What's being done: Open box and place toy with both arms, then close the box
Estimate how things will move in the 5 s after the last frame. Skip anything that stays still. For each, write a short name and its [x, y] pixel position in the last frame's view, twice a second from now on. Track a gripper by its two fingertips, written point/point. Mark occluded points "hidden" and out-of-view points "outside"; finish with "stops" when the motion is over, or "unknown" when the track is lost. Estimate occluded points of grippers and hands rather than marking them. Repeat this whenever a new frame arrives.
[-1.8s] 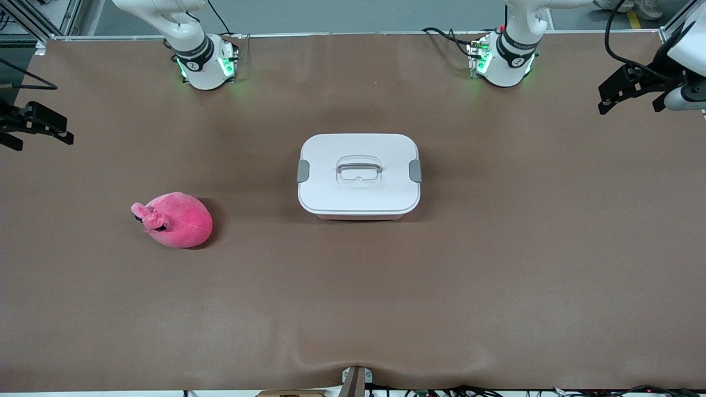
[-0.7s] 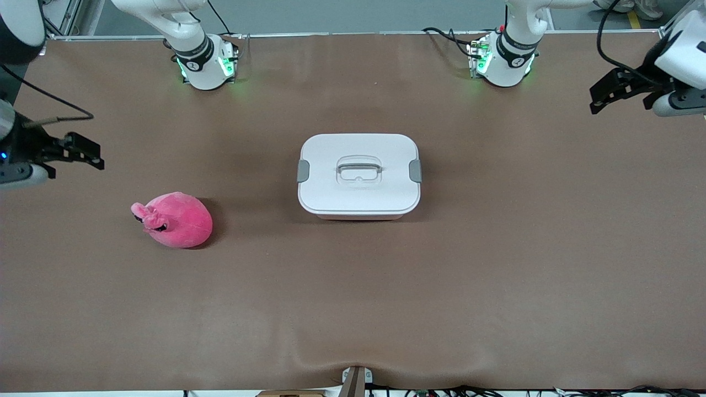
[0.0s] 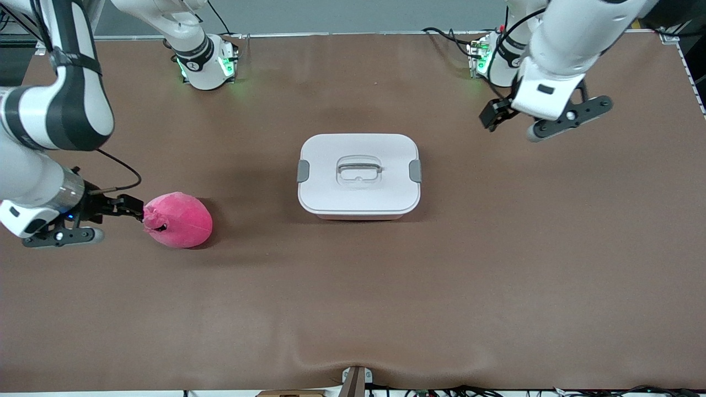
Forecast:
pink plush toy: [175, 219] [175, 219] [175, 219] [175, 219] [178, 219] [173, 219] [167, 216] [166, 214] [174, 213] [171, 212] [192, 207]
white box lid with handle: [359, 174] [359, 174] [359, 174] [359, 174] [359, 174] [359, 174] [359, 174] [360, 175] [364, 169] [416, 162] [469, 165]
robot's left gripper: [490, 129]/[530, 112] [422, 147]/[451, 125] [383, 160]/[404, 135] [367, 169]/[379, 143] [362, 172]/[368, 148] [358, 171]/[361, 152] [358, 167]/[359, 163] [358, 170]/[359, 168] [363, 161]/[364, 159] [416, 153]/[417, 151] [474, 160]/[475, 158]
robot's right gripper: [101, 219]/[140, 215] [119, 218]/[154, 218] [138, 216]/[166, 219] [145, 222]/[164, 225] [154, 222]/[161, 223] [148, 221]/[153, 221] [134, 208]/[138, 207] [138, 208]/[142, 207] [145, 208]/[149, 207] [140, 206]/[144, 205] [163, 201]/[167, 200]

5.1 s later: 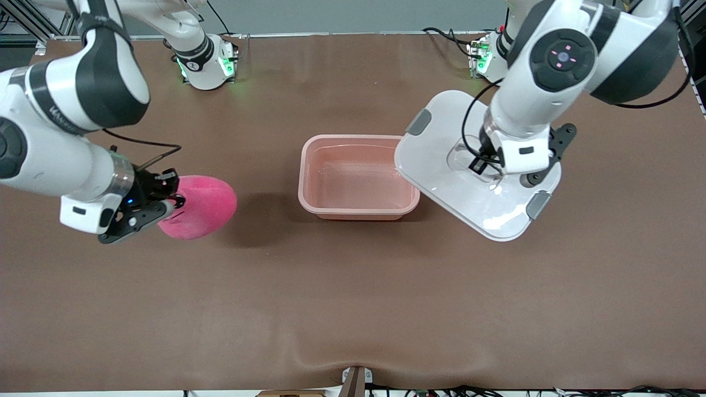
pink plush toy: [196, 206] [255, 192] [279, 185] [303, 179] [327, 172] [325, 173] [333, 175] [357, 178] [373, 180] stops
white box lid with handle: [478, 165] [518, 170] [536, 170] [555, 171] [573, 171] [580, 172] [577, 171] [561, 169] [529, 166] [461, 163] [407, 166]
robot's left gripper: [481, 161]/[483, 159] [524, 168]/[526, 166] [559, 170]/[562, 169] [586, 171]/[588, 169] [587, 171]/[589, 170] [592, 172]/[594, 171] [600, 172]/[602, 170] [594, 171]/[596, 169] [538, 164]/[540, 162] [465, 161]/[467, 158] [401, 166]/[402, 163]
robot's right gripper: [170, 198]/[174, 196] [240, 176]/[243, 173] [305, 153]/[306, 149] [322, 145]/[322, 141] [326, 146]/[325, 142] [323, 150]/[322, 147] [324, 157]/[320, 140] [298, 173]/[294, 138] [228, 183]/[243, 145] [179, 177]/[212, 145] [87, 183]/[131, 158]

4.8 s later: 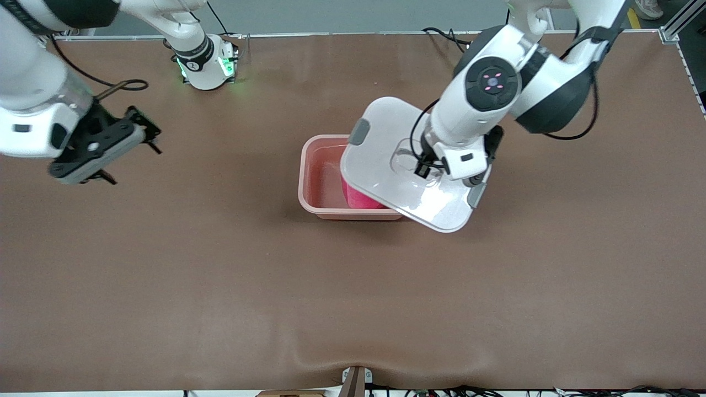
white box lid with handle: [416, 164] [394, 169] [371, 174] [361, 172] stops
robot's left gripper: [421, 163]/[422, 160] [377, 165]/[378, 163] [368, 169]/[368, 167] [360, 164]/[360, 161] [358, 167]/[358, 165] [359, 169]/[359, 167] [357, 167]/[357, 165] [357, 174]/[358, 158] [383, 190]/[392, 159] [452, 194]/[473, 162] [498, 189]/[526, 160]
robot's right gripper: [116, 180]/[157, 152] [58, 179]/[105, 165] [30, 165]/[75, 162] [10, 136]/[56, 137] [7, 134]/[53, 136] [7, 136]/[54, 137] [20, 137]/[66, 136] stops

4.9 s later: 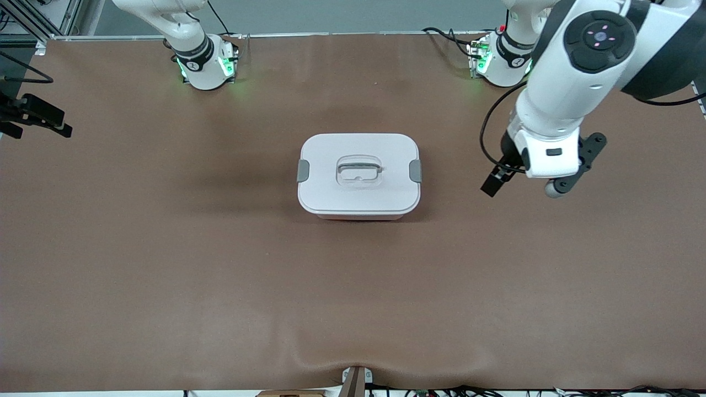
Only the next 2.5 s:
robot's left gripper: [491, 191]/[516, 161] [535, 176]/[569, 151] [589, 146]/[633, 129] [611, 120]/[660, 109] [618, 117]/[667, 107] [613, 114]/[663, 109]

